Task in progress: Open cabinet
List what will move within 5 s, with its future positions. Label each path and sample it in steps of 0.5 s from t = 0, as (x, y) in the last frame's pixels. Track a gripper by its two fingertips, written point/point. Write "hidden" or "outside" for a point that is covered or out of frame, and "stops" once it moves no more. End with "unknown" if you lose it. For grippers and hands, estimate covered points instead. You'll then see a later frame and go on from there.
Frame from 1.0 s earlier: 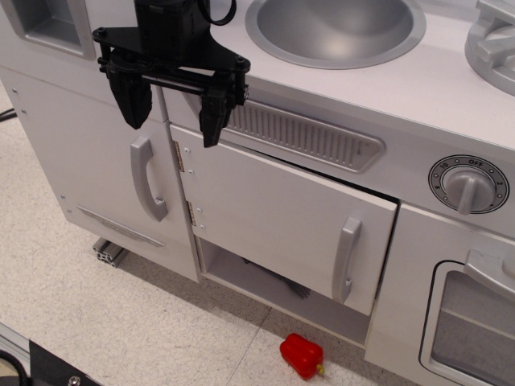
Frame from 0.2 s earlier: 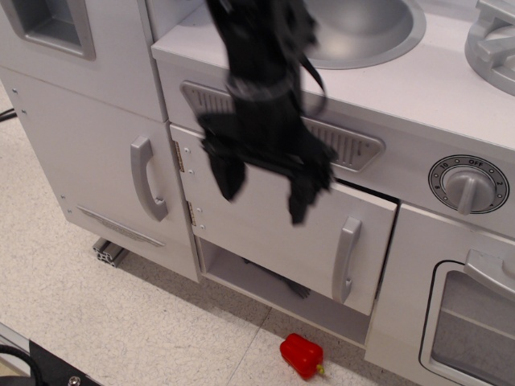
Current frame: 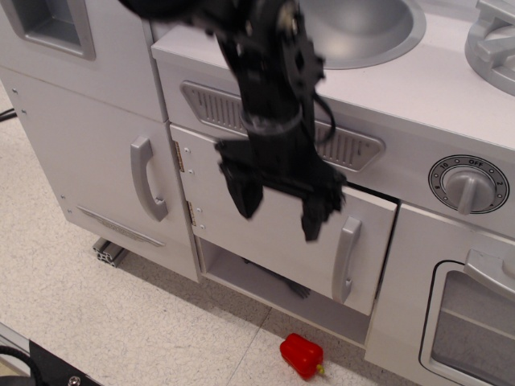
white cabinet door with gray handle: (281, 220) (281, 220) (281, 220) (276, 227) (267, 239) (265, 242) (265, 242) (260, 245) (253, 251) (194, 272) (114, 269)
black robot gripper: (247, 218)/(311, 240) (300, 252)/(360, 276) (313, 250)/(362, 270) (311, 266)/(343, 282) (299, 288)/(319, 301) (250, 230)/(293, 257) (287, 182)/(344, 211) (295, 218)/(348, 248) (288, 240)/(337, 274) (207, 246)/(249, 285) (163, 240)/(203, 281)

